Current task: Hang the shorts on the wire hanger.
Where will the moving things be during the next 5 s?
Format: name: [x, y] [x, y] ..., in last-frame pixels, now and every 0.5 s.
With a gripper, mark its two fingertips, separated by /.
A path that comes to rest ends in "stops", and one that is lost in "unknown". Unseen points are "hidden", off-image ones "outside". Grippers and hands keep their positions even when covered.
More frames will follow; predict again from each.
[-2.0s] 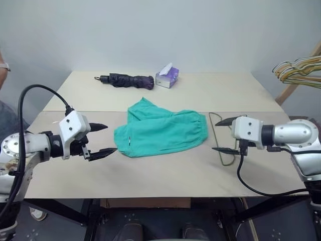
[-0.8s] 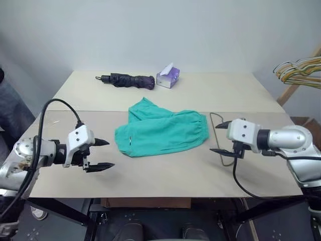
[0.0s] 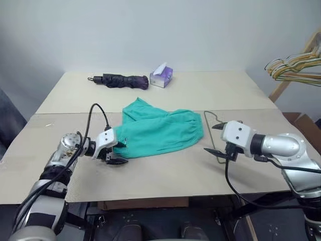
teal shorts: [156, 131] [153, 130] [152, 128] [150, 129] [149, 130] [151, 96] [152, 54] [148, 90] [144, 141] [143, 146] [140, 147]
green wire hanger: [224, 135] [221, 134] [221, 134] [219, 134] [219, 134] [221, 134] [223, 134] [214, 132] [215, 133] stops
left gripper: [126, 146]/[128, 161] [123, 150]/[126, 154] [115, 144]/[117, 148] [113, 145]/[116, 149] [113, 146]/[116, 150] [95, 93]/[97, 96] [72, 27]/[74, 27] [102, 94]/[103, 97] [95, 174]/[96, 177] [96, 175]/[95, 188] [108, 154]/[104, 181]
right gripper: [211, 128]/[204, 148] [211, 125]/[203, 146] [199, 127]/[194, 146] [191, 129]/[189, 143] [190, 137]/[189, 141] [203, 90]/[203, 93] [218, 31]/[219, 34] [195, 95]/[195, 98] [187, 154]/[187, 157] [192, 152]/[193, 163] [195, 140]/[197, 159]

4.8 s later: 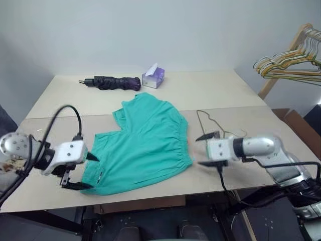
teal shorts: [141, 147] [139, 148] [136, 148] [137, 147] [137, 147] [137, 147] [137, 147] [138, 147] [134, 149] stops
green wire hanger: [217, 134] [215, 133] [213, 133] [198, 117] [178, 97] [169, 90] [172, 89] [169, 84] [156, 59] [156, 52] [156, 54]
left gripper: [99, 161]/[94, 187] [121, 145]/[120, 171] [143, 129]/[145, 155] [152, 116]/[153, 133] [162, 101]/[163, 107] [164, 92]/[165, 94] [166, 92]/[167, 94] [163, 86]/[164, 88] [138, 67]/[140, 69] [136, 62]/[137, 65] [137, 64]/[139, 67]
right gripper: [195, 141]/[197, 163] [196, 140]/[196, 153] [197, 140]/[196, 143] [192, 131]/[191, 134] [182, 121]/[181, 123] [177, 117]/[174, 120] [177, 114]/[170, 122] [193, 91]/[177, 106] [192, 111]/[185, 123] [177, 117]/[173, 129] [173, 118]/[170, 127]

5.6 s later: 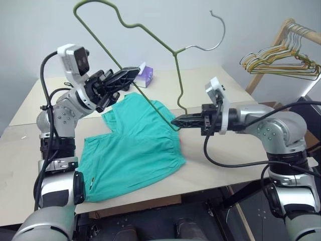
green wire hanger: [154, 58] [154, 59] [153, 57] [153, 55] [162, 61] [187, 79] [207, 130] [216, 147] [207, 142] [202, 139] [196, 135]
left gripper: [139, 68]/[140, 70] [138, 69]/[139, 72] [137, 68]/[138, 71] [137, 65]/[138, 68] [134, 77]/[137, 82] [129, 109]/[134, 120] [129, 133]/[132, 150] [132, 135]/[136, 154] [132, 135]/[135, 154] [132, 137]/[135, 156] [132, 140]/[135, 159]
right gripper: [172, 120]/[171, 123] [175, 114]/[170, 125] [174, 118]/[171, 129] [171, 122]/[168, 128] [176, 127]/[174, 129] [193, 133]/[192, 136] [216, 169]/[214, 171] [222, 179]/[221, 181] [215, 175]/[214, 177] [214, 171]/[213, 173] [213, 167]/[212, 169]

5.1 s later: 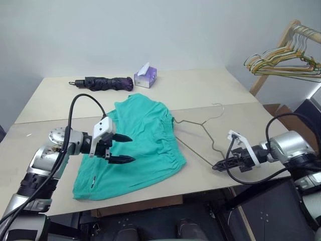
teal shorts: [133, 149] [134, 149] [140, 144] [136, 141] [125, 151] [121, 154] [122, 154] [121, 154] [121, 154] [119, 154] [117, 153]
green wire hanger: [195, 135] [186, 129] [185, 115] [175, 104] [151, 120] [144, 126] [142, 126] [141, 126] [140, 122] [141, 112] [141, 104]
left gripper: [132, 140]/[135, 159] [133, 142]/[136, 161] [133, 141]/[137, 160] [131, 122]/[136, 142] [121, 93]/[121, 116] [125, 104]/[121, 124] [121, 110]/[116, 131] [118, 114]/[119, 124] [118, 113]/[121, 122] [117, 106]/[120, 113] [116, 100]/[120, 107]
right gripper: [213, 166]/[212, 169] [204, 158]/[204, 160] [198, 148]/[198, 150] [191, 136]/[191, 138] [180, 141]/[179, 143] [177, 144]/[176, 146] [176, 144]/[175, 146] [175, 144]/[174, 146] [170, 133]/[168, 140] [183, 139]/[177, 148] [176, 143]/[168, 151]

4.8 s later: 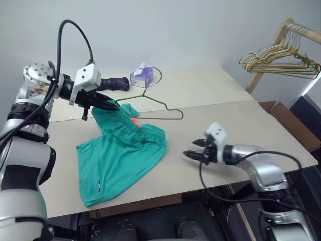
teal shorts: [117, 154] [117, 153] [121, 151] [133, 149] [139, 149] [142, 149] [147, 143] [146, 143] [149, 142] stops
green wire hanger: [141, 105] [141, 103] [140, 102] [139, 106] [138, 112] [136, 115] [139, 111] [142, 109] stops
left gripper: [116, 101]/[119, 108] [116, 99]/[120, 106] [114, 98]/[118, 106] [113, 103]/[117, 111] [112, 107]/[116, 115] [110, 109]/[114, 117] [113, 106]/[117, 114] [117, 105]/[121, 112] stops
right gripper: [192, 142]/[183, 152] [166, 142]/[162, 147] [166, 137]/[165, 140] [178, 132]/[177, 134] [185, 129]/[184, 131] [190, 126]/[189, 128] [189, 111]/[188, 113] [177, 106]/[176, 109] [174, 106]/[173, 109] [176, 106]/[173, 118] [176, 107]/[171, 119]

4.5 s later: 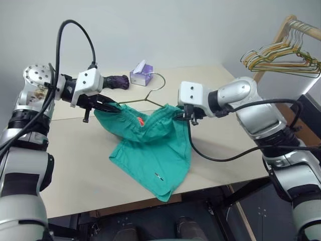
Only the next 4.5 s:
teal shorts: [149, 142] [149, 142] [149, 142] [150, 142] [164, 136] [203, 123] [262, 115] [285, 117] [286, 119] [287, 124]
green wire hanger: [144, 109] [144, 109] [144, 109] [145, 108] [170, 100] [234, 89] hidden hidden hidden hidden
left gripper: [117, 103]/[121, 111] [117, 103]/[121, 111] [117, 103]/[121, 110] [119, 99]/[121, 113] [116, 99]/[120, 109] [123, 93]/[130, 104] [133, 81]/[142, 104] [135, 78]/[143, 102] [136, 75]/[144, 100] [134, 68]/[141, 94]
right gripper: [176, 106]/[173, 118] [176, 107]/[171, 119] [175, 107]/[169, 119] [174, 112]/[170, 118] [193, 112]/[190, 116] [237, 107]/[234, 109] outside outside outside outside

